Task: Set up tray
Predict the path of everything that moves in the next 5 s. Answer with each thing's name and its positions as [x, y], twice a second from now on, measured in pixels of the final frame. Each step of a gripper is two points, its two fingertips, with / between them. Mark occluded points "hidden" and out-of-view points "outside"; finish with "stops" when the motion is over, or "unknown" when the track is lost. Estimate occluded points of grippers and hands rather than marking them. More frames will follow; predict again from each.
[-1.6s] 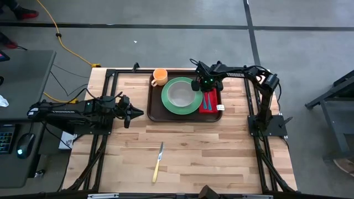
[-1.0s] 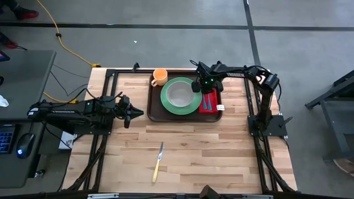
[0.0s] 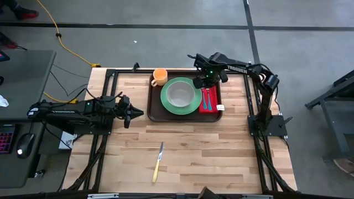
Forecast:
robot's right gripper: [207, 88]/[208, 88] [209, 95]/[210, 95] [209, 98]/[210, 98] [212, 94]/[213, 94] [217, 93]/[218, 93] [221, 96]/[222, 95] [229, 95]/[230, 95] [240, 85]/[241, 85] [243, 91]/[243, 90] [237, 99]/[237, 99] [231, 105]/[231, 104]

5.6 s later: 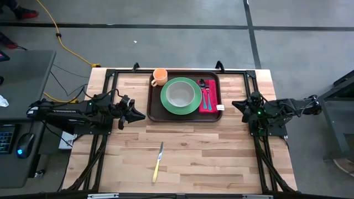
robot's left gripper: [145, 117]/[145, 119] [145, 118]/[145, 119] [145, 120]/[144, 121] [145, 121]/[144, 123] [145, 121]/[144, 123] [144, 122]/[144, 124] [143, 132]/[143, 134] [145, 143]/[145, 144] [146, 151]/[147, 152] [147, 156]/[148, 157] [143, 155]/[144, 156]
robot's right gripper: [231, 104]/[231, 103] [231, 102]/[231, 101] [232, 101]/[232, 101] [231, 103]/[232, 102] [225, 111]/[225, 110] [222, 116]/[222, 115] [222, 116]/[222, 115] [222, 117]/[222, 116] [222, 120]/[222, 119] stops

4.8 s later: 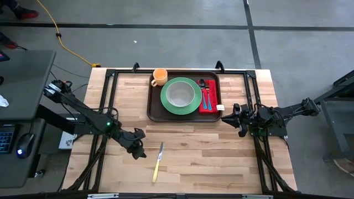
robot's left gripper: [145, 156]/[146, 157] [145, 156]/[146, 157] [147, 164]/[149, 166] [148, 164]/[150, 165] [149, 164]/[151, 165] [150, 163]/[152, 164] [150, 163]/[152, 164] [152, 161]/[156, 163] [154, 163]/[159, 164] [152, 159]/[158, 161] [153, 157]/[160, 160]

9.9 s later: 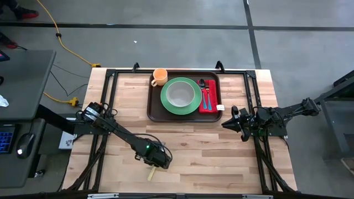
knife with yellow handle: [156, 161] [158, 159] [160, 157] [162, 155] [166, 153] [170, 150] [179, 140] [190, 129] [196, 123] [201, 115] [207, 113]
robot's left gripper: [155, 159]/[158, 160] [155, 159]/[157, 160] [156, 158]/[159, 159] [160, 155]/[163, 156] [161, 154]/[164, 155] [165, 152]/[168, 153] [176, 138]/[178, 140] [187, 127]/[189, 128] [194, 122]/[196, 123] [199, 116]/[202, 117] [206, 115]/[209, 115]

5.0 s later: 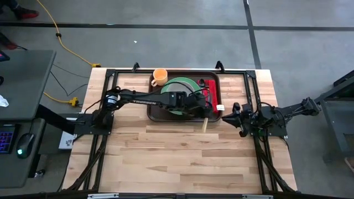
robot's right gripper: [223, 120]/[222, 119] [222, 111]/[222, 111] [222, 112]/[222, 110] [220, 108]/[221, 106] [214, 104]/[215, 102] [207, 101]/[209, 99] stops

